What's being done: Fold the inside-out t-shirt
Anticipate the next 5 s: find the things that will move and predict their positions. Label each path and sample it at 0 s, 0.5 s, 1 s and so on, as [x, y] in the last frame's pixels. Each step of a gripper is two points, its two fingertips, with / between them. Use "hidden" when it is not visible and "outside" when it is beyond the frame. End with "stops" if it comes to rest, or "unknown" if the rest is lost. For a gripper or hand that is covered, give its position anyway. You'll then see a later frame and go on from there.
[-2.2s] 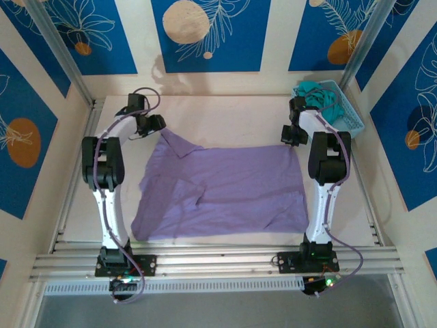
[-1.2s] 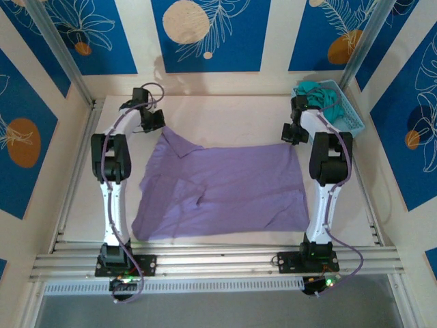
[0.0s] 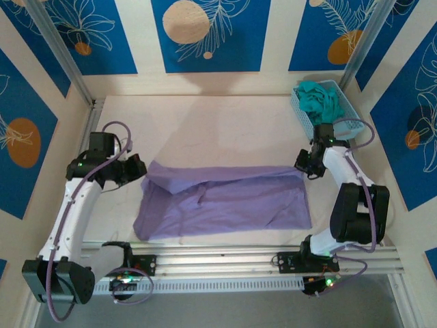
purple t-shirt: [221, 200] [221, 202] [221, 202] [221, 202] [221, 202] [221, 202] [221, 202] [221, 202] [222, 202] [224, 202] [212, 196]
robot's left gripper: [145, 170]/[145, 170] [142, 185]/[142, 185] [146, 190]/[146, 190] [147, 188]/[147, 188] [147, 186]/[147, 186] [146, 189]/[146, 189] [138, 200]/[145, 196] [134, 194]/[151, 185] [145, 197]/[164, 190] [160, 198]/[168, 196] [161, 195]/[161, 195]
robot's right gripper: [301, 168]/[302, 169] [303, 184]/[306, 186] [220, 185]/[236, 176] [166, 210]/[179, 190] [170, 199]/[183, 183] [185, 188]/[187, 185] [190, 218]/[192, 215] [195, 203]/[200, 195] [207, 195]/[214, 190] [208, 193]/[215, 189] [212, 189]/[221, 184]

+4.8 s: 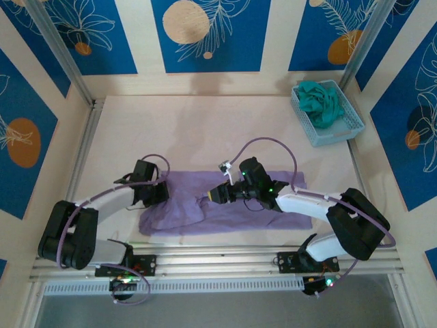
purple t-shirt: [225, 202] [193, 188] [187, 185] [187, 184] [186, 184] [186, 184] [187, 184] [187, 184] [187, 185] [187, 185] [192, 185]
robot's left gripper: [167, 196]/[167, 196] [136, 170]/[136, 170] [107, 149]/[107, 149] [166, 158]/[167, 158] [203, 164]/[218, 164] [174, 198]/[191, 196] [210, 200]/[223, 201] [202, 181]/[214, 182] [163, 179]/[178, 174] [165, 160]/[180, 156] [158, 160]/[171, 154]
robot's right gripper: [209, 193]/[215, 189] [227, 170]/[239, 168] [240, 165]/[252, 166] [244, 166]/[256, 167] [239, 169]/[251, 170] [205, 162]/[219, 162] [235, 161]/[241, 162] [227, 164]/[240, 165] [221, 164]/[231, 164] [224, 174]/[234, 175] [210, 198]/[217, 199]

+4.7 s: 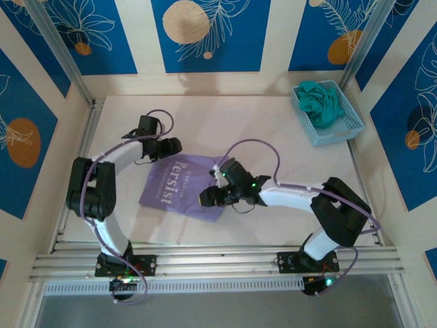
purple t-shirt: [186, 185] [196, 184] [205, 184] [210, 183] [210, 183] [209, 184] [215, 180] [221, 176] [225, 171] [226, 164] [231, 159]
robot's left gripper: [164, 154]/[178, 149] [159, 176]/[172, 170] [185, 191]/[199, 190] [171, 156]/[186, 152] [178, 157]/[189, 154] [185, 157]/[186, 157] [184, 133]/[184, 133] [184, 105]/[184, 105] [202, 173]/[202, 173] [201, 148]/[201, 148] [198, 145]/[207, 144]
robot's right gripper: [201, 200]/[210, 199] [221, 179]/[228, 180] [216, 147]/[228, 146] [231, 152]/[246, 153] [222, 155]/[235, 156] [225, 157]/[228, 157] [231, 126]/[232, 126] [240, 102]/[240, 102] [246, 171]/[246, 171] [250, 155]/[250, 155] [253, 153]/[261, 156]

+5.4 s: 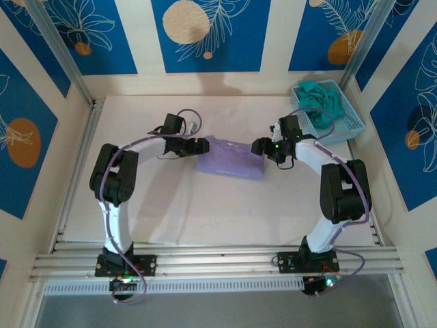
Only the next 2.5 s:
purple t-shirt: [231, 159] [232, 159] [199, 159] [167, 155] [138, 151] [109, 147]
robot's left gripper: [196, 152]/[209, 150] [211, 157]/[216, 156] [184, 154]/[185, 154] [103, 138]/[104, 139] [80, 127]/[102, 133] [104, 172]/[128, 163]
robot's right gripper: [253, 150]/[266, 155] [252, 155]/[264, 160] [253, 155]/[265, 159] [251, 150]/[263, 154] [260, 147]/[277, 151] [280, 150]/[304, 151]

